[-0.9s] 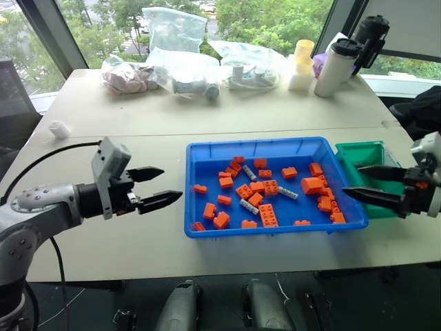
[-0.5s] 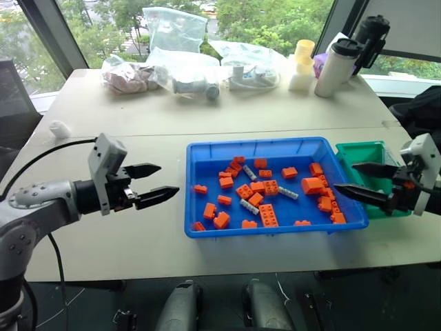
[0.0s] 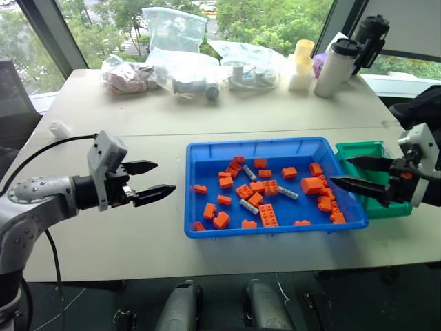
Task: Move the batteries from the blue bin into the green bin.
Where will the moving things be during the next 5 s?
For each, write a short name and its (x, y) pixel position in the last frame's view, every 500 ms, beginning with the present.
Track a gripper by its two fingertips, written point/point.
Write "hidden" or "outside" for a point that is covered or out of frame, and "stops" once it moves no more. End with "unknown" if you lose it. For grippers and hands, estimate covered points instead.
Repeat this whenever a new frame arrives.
grey battery-like block: (249, 206) (249, 206) (249, 206) (249, 206) (251, 196) (309, 159) (355, 154) (356, 160) hidden hidden (356, 160)
long orange eight-stud brick: (268, 216) (268, 216) (268, 216) (269, 216) (280, 214) (286, 213) stops
small orange brick: (256, 200) (256, 200) (256, 200) (257, 202) (265, 203) stops
left gripper: (158, 165)/(176, 187) (172, 178)/(180, 209) (181, 180)/(189, 213) (184, 181)/(194, 213) (186, 177)/(196, 209) (203, 157)/(215, 187) (219, 146)/(231, 176) (216, 148)/(227, 178) (184, 154)/(192, 185) (187, 158)/(197, 189) (187, 158)/(198, 188)
right gripper: (345, 159)/(329, 179) (281, 177)/(271, 202) (251, 190)/(242, 216) (250, 193)/(241, 214) (249, 189)/(244, 199) (305, 155)/(300, 160) (357, 144)/(353, 147) (372, 135)/(367, 138) (263, 148)/(252, 157) (243, 164)/(234, 173) (246, 162)/(236, 175)

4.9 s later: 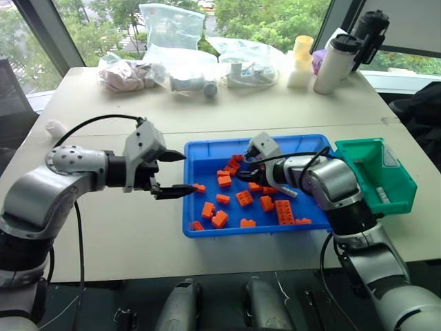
grey battery-like block: hidden (257, 165) (256, 165) (263, 151) (378, 140) hidden hidden hidden hidden hidden (358, 177)
grey battery-like block: (286, 191) (286, 191) (286, 191) (288, 192) (283, 190) (284, 190) (286, 191) (287, 191) (289, 183) (326, 161) (379, 152)
left gripper: (187, 158)/(198, 188) (189, 157)/(200, 188) (189, 157)/(201, 188) (194, 157)/(205, 188) (243, 141)/(252, 174) (235, 149)/(242, 184) (228, 157)/(233, 193) (220, 164)/(225, 200) (217, 165)/(222, 200) (221, 158)/(228, 192) (220, 147)/(230, 180)
right gripper: (244, 162)/(235, 175) (252, 160)/(240, 175) (250, 161)/(243, 171) (261, 150)/(257, 154) (375, 139)/(371, 142) (348, 152)/(339, 162) (321, 165)/(308, 181) (296, 177)/(281, 197) (289, 176)/(280, 185) (325, 158)/(320, 163) (376, 147)/(369, 152)

